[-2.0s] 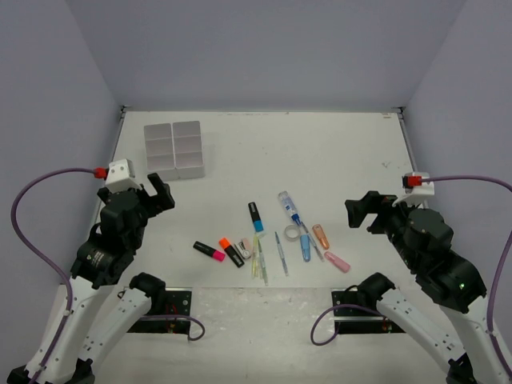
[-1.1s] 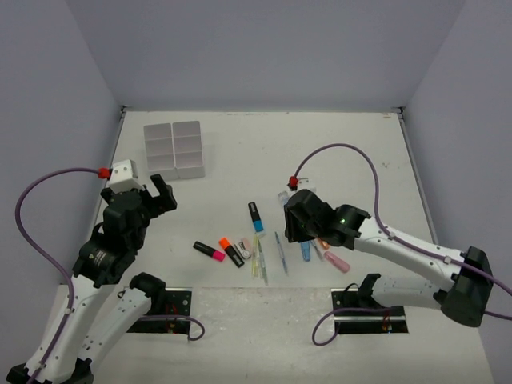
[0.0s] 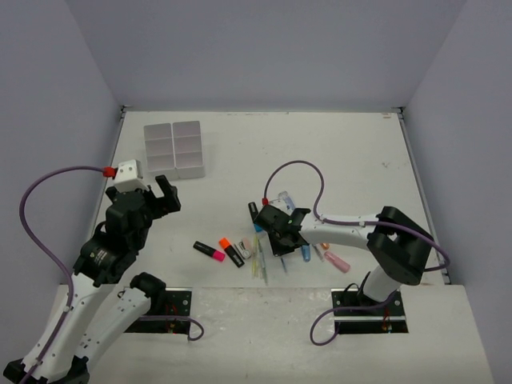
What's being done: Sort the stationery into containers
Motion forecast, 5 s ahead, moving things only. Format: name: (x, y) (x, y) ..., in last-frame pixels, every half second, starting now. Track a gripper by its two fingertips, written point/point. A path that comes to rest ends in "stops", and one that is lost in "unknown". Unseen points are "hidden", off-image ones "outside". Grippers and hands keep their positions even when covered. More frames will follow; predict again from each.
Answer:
blue pen: (282, 254) (299, 229) (334, 213) (335, 219) (333, 220) (330, 221) (326, 222) (288, 230) (276, 229) (280, 226) (281, 222)
clear bluish pen cap: (261, 235) (261, 235) (261, 235) hidden hidden hidden hidden (268, 184) (276, 188) (282, 188) (283, 187)
robot's left gripper: (143, 194)/(175, 187) (205, 185)/(233, 187) (272, 229)/(276, 232) (265, 231)/(269, 234) (259, 230)/(263, 233) (261, 232)/(265, 235) (265, 231)/(265, 231) (270, 177)/(271, 177) (276, 182)/(277, 182) (282, 183)/(282, 183) (282, 184)/(283, 185)
robot's right gripper: (279, 252)/(280, 252) (306, 217)/(306, 217) (338, 218)/(338, 218) (336, 220)/(337, 220) (333, 220)/(333, 220) (331, 220)/(331, 220) (328, 222)/(329, 221) (287, 230)/(287, 230) (276, 229)/(276, 229) (280, 226)/(280, 226) (281, 224)/(281, 224)

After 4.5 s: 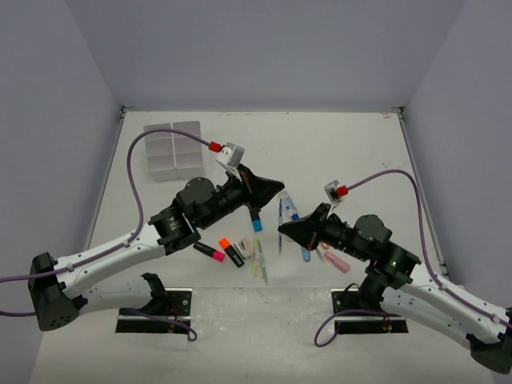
blue pen: (280, 226) (281, 222) (283, 217) (282, 210) (280, 209) (277, 210) (273, 214) (271, 211) (269, 207) (267, 203) hidden
clear bluish pen cap: (282, 188) (283, 187) (284, 187) (283, 184) (281, 185) hidden hidden hidden hidden (259, 182) hidden
robot's left gripper: (282, 183)/(282, 183) (282, 184)/(283, 184) (285, 186)/(285, 186) (281, 179)/(284, 181) (284, 188)/(285, 188) (278, 189)/(282, 196) (278, 180)/(279, 182) (280, 180)/(280, 181) (268, 172)/(269, 172) (274, 183)/(277, 185) (234, 142)/(235, 142)
robot's right gripper: (279, 226)/(280, 226) (281, 224)/(281, 224) (283, 219)/(283, 219) (282, 206)/(282, 206) (278, 206)/(280, 204) (267, 208)/(268, 207) (264, 215)/(265, 214) (266, 212)/(267, 211) (263, 201)/(263, 200) (259, 205)/(259, 203) (273, 202)/(297, 187)

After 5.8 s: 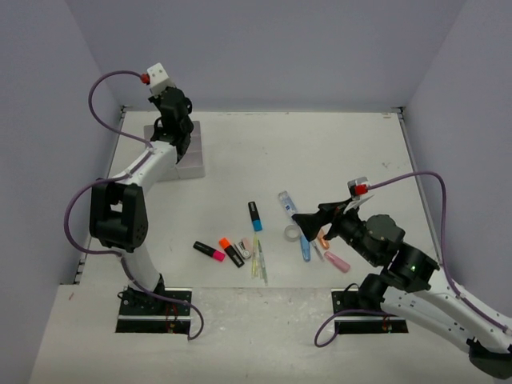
dark grey pen: (312, 242) (312, 242) (312, 242) (312, 242) (312, 242) (312, 242) (315, 230) (322, 225) (327, 220) stops
robot's left gripper: (165, 92)/(166, 91) (173, 114)/(175, 113) (166, 101)/(191, 87) (181, 154)/(209, 145) (182, 179)/(210, 177) (189, 187)/(216, 187) (199, 193)/(225, 194) (254, 235)/(261, 236) (261, 262)/(267, 263) (261, 268)/(264, 268) (260, 269)/(262, 269)
robot's right gripper: (294, 214)/(318, 205) (293, 217)/(316, 207) (287, 216)/(309, 211) (310, 228)/(315, 227) (310, 237)/(314, 236) (310, 240)/(314, 240) (315, 231)/(316, 231) (327, 214)/(328, 214) (328, 219)/(328, 219) stops

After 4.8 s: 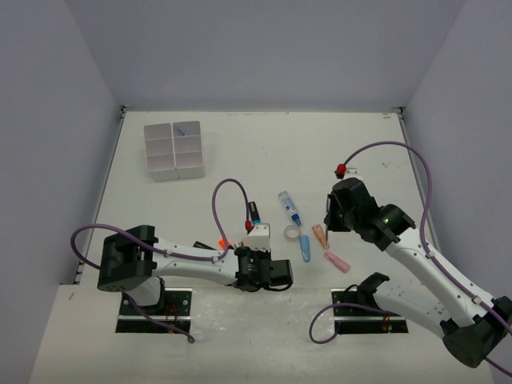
dark grey pen: (327, 221) (326, 221) (326, 222) (325, 222) (316, 222) (295, 231) (277, 236) (277, 228) (278, 224) (278, 219) (275, 211)
clear greyish pen cap: hidden hidden hidden hidden hidden hidden (272, 183) (280, 193) (282, 195) (281, 193) (278, 188)
robot's left gripper: (260, 268)/(263, 268) (259, 269)/(262, 269) (259, 271)/(261, 271) (260, 271)/(262, 271) (260, 269)/(260, 269) (268, 189)/(269, 189) (275, 185)/(275, 186) (281, 194)/(281, 194) (281, 194)/(282, 194) (282, 194)/(283, 194) (278, 191)/(283, 196)
robot's right gripper: (327, 220)/(328, 220) (327, 220)/(327, 220) (326, 221)/(326, 221) (325, 221)/(325, 221) (324, 220)/(325, 220) (291, 233)/(292, 233) (274, 233)/(275, 232) (277, 226)/(277, 225) (277, 223)/(277, 222) (280, 219)/(280, 218) (275, 211)/(275, 211)

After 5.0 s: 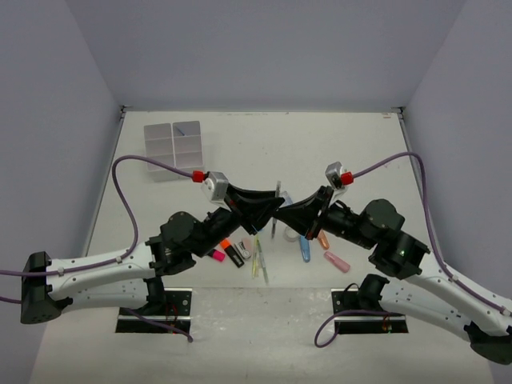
dark grey pen: (275, 211) (273, 212) (271, 215) (268, 218) (270, 216) (269, 207) (266, 208) (245, 170) hidden hidden hidden
robot's left gripper: (278, 191)/(283, 196) (281, 200)/(282, 201) (269, 188)/(284, 208) (271, 175)/(281, 183) (283, 188)/(284, 189) (278, 177)/(279, 178) (270, 186)/(271, 187) (220, 114)/(221, 113) (166, 96)/(167, 96) (164, 88)/(165, 87) (164, 107)/(177, 99)
robot's right gripper: (275, 211)/(275, 211) (265, 219)/(268, 213) (262, 221)/(262, 219) (260, 227)/(261, 225) (262, 224)/(263, 222) (262, 207)/(263, 205) (260, 218)/(260, 216) (277, 220)/(296, 199) (286, 227)/(304, 210) stops

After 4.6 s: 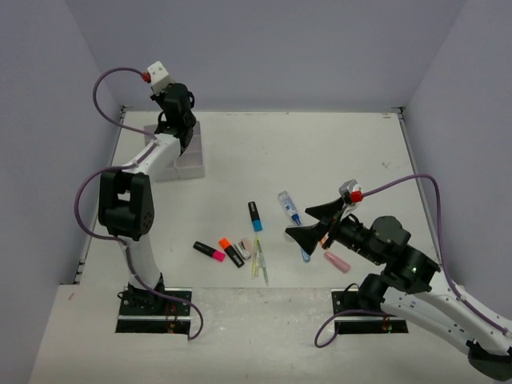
green pen: (262, 262) (262, 262) (262, 262) (262, 262) (263, 262) (269, 259) (289, 244) (315, 223) (324, 227) stops
robot's left gripper: (165, 91)/(166, 90) (164, 108)/(178, 98) (161, 130)/(186, 112) (166, 193)/(195, 184) (165, 197)/(194, 189) (166, 197)/(195, 190) (171, 198)/(199, 192) (238, 230)/(261, 233) (260, 253)/(270, 253) (261, 256)/(267, 256) (259, 257)/(265, 256)
robot's right gripper: (287, 228)/(305, 210) (282, 227)/(302, 210) (274, 233)/(281, 232) (265, 266)/(270, 264) (264, 271)/(269, 269) (268, 265)/(272, 264) (275, 251)/(275, 251) (304, 224)/(305, 224) (324, 228)/(325, 228) stops

